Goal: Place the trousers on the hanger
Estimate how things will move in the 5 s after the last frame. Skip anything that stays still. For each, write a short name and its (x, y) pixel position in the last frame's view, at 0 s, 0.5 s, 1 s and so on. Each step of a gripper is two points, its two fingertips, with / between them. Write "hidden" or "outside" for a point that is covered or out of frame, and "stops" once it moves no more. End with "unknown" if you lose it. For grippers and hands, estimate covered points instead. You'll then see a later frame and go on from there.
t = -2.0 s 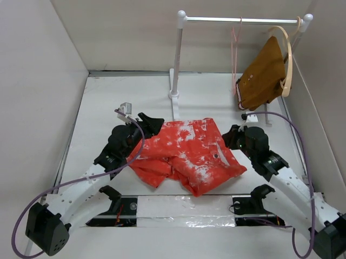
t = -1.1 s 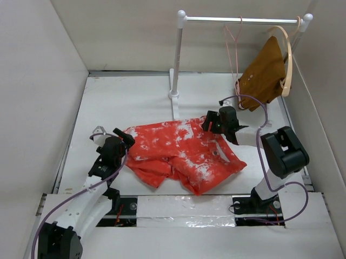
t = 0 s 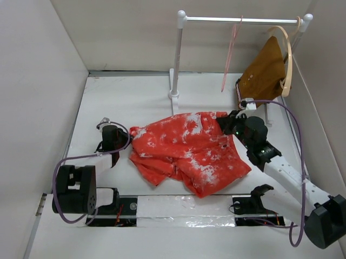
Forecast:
red and white trousers: (190, 151) (174, 137) (172, 137) (180, 144) (179, 144) (179, 144) (178, 141) (178, 139) stops
robot's left gripper: (131, 137)/(132, 136) (108, 97)/(110, 95) (122, 95)/(126, 92) (130, 116)/(144, 109) (110, 139)/(118, 127) (104, 142)/(110, 129) (104, 131)/(108, 118) (103, 124)/(108, 112) (100, 153)/(103, 140) (104, 134)/(104, 132) (134, 115)/(141, 110)
robot's right gripper: (218, 117)/(218, 117) (232, 117)/(232, 117) (236, 115)/(236, 115) (234, 112)/(245, 116) (201, 141)/(202, 141) (195, 148)/(198, 147) (194, 148)/(196, 147) (182, 156)/(182, 156) (181, 158)/(183, 156) (184, 160)/(186, 158) (186, 156)/(192, 152)

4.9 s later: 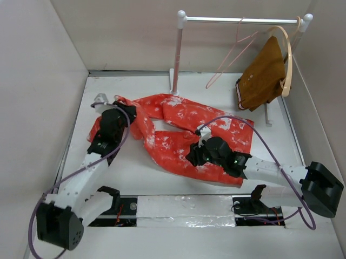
red and white trousers: (181, 137) (180, 137) (180, 137) (180, 137) (180, 137) (178, 138) (173, 141) (171, 142) stops
robot's left gripper: (131, 110)/(135, 107) (131, 127)/(144, 118) (121, 149)/(127, 141) (120, 157)/(125, 147) (109, 148)/(110, 147) (67, 124)/(68, 122) (54, 150)/(58, 137) (101, 132)/(107, 121) (90, 125)/(96, 112) (90, 124)/(95, 110) (92, 116)/(93, 114)
robot's right gripper: (186, 156)/(191, 153) (191, 152)/(191, 152) (185, 148)/(185, 148) (185, 149)/(185, 149) (186, 149)/(186, 149) (190, 156)/(190, 156) (189, 161)/(192, 159) (170, 165)/(174, 162) (180, 170)/(183, 168) (188, 168)/(192, 165) (191, 165)/(195, 162)

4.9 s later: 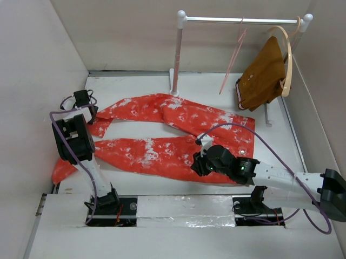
robot's left gripper: (91, 119)/(94, 113) (98, 82)/(99, 80) (88, 100)/(89, 98) (91, 99)/(96, 90) (166, 129)/(169, 128) (173, 133)/(179, 134) (167, 134)/(174, 135) (165, 134)/(173, 136) (146, 131)/(158, 128) (120, 140)/(126, 134) (105, 150)/(110, 140)
robot's right gripper: (191, 166)/(195, 164) (194, 159)/(198, 156) (198, 155)/(201, 153) (209, 146)/(209, 146) (238, 131)/(246, 135) (253, 126)/(260, 133) (250, 129)/(252, 131) (259, 126)/(259, 126) (252, 115)/(263, 122) (214, 142)/(214, 142) (201, 150)/(201, 150)

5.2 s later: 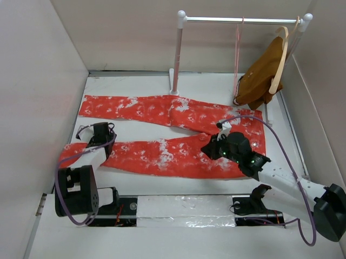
red and white trousers: (175, 137) (178, 133) (178, 132) (178, 132) (179, 132) (181, 132) (181, 133) (183, 135) (185, 135) stops
robot's left gripper: (107, 147)/(111, 137) (111, 126)/(116, 117) (98, 124)/(103, 112) (78, 139)/(81, 128) (78, 142)/(80, 137) (93, 119)/(94, 117) (92, 110)/(93, 109) (111, 118)/(113, 118) (114, 126)/(115, 126) (112, 131)/(113, 130) (113, 134)/(114, 134)
robot's right gripper: (201, 148)/(201, 148) (203, 146)/(203, 146) (204, 146)/(204, 146) (203, 149)/(203, 149) (203, 151)/(203, 151) (211, 151)/(215, 151) (225, 151)/(232, 154) (258, 134)/(271, 145) (256, 136)/(256, 136) (256, 122)/(267, 130) (263, 145)/(270, 156)

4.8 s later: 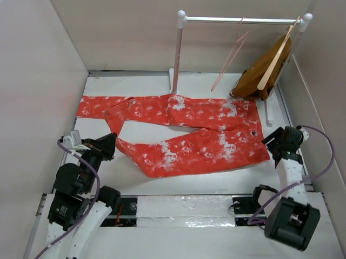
red and white trousers: (187, 133) (187, 133) (183, 133) (180, 137) (184, 141) (193, 135) (188, 132) (187, 127) (186, 125) stops
robot's left gripper: (114, 132)/(116, 132) (110, 135)/(111, 135) (102, 135)/(104, 135) (75, 136)/(77, 135) (73, 136)/(75, 135) (98, 125)/(100, 124) (85, 124)/(86, 122) (91, 116)/(93, 115) (92, 109)/(99, 104) (84, 117)/(95, 106) (86, 123)/(91, 117)
robot's right gripper: (266, 140)/(275, 149) (261, 157)/(265, 164) (262, 160)/(262, 160) (285, 154)/(285, 154) (296, 144)/(296, 144) (280, 120)/(280, 120) (274, 115)/(274, 115) (272, 112)/(272, 112) (268, 105)/(268, 105) (252, 99)/(263, 109) (252, 114)/(259, 122)

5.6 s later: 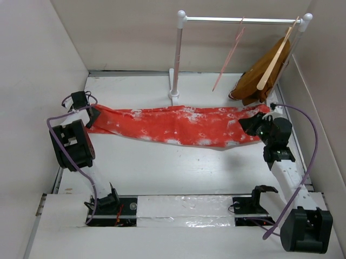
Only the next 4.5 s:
red and white trousers: (186, 125) (186, 125) (183, 124) (181, 125) (181, 125) (181, 125) (181, 125) (164, 128) (161, 133) (201, 138)
robot's left gripper: (91, 124)/(96, 117) (93, 124)/(94, 122) (82, 110)/(83, 108) (81, 133)/(88, 123) (115, 103)/(125, 93) (145, 122)/(155, 115) (149, 129)/(160, 123) (147, 128)/(154, 124) (159, 144)/(165, 142) (214, 159)/(220, 159)
robot's right gripper: (240, 119)/(240, 119) (227, 124)/(227, 124) (220, 127)/(220, 127) (218, 128)/(219, 128) (235, 125)/(244, 128) (261, 133)/(271, 145) (264, 132)/(264, 132) (231, 131)/(231, 131) (224, 122)/(224, 122) (254, 115)/(254, 115)

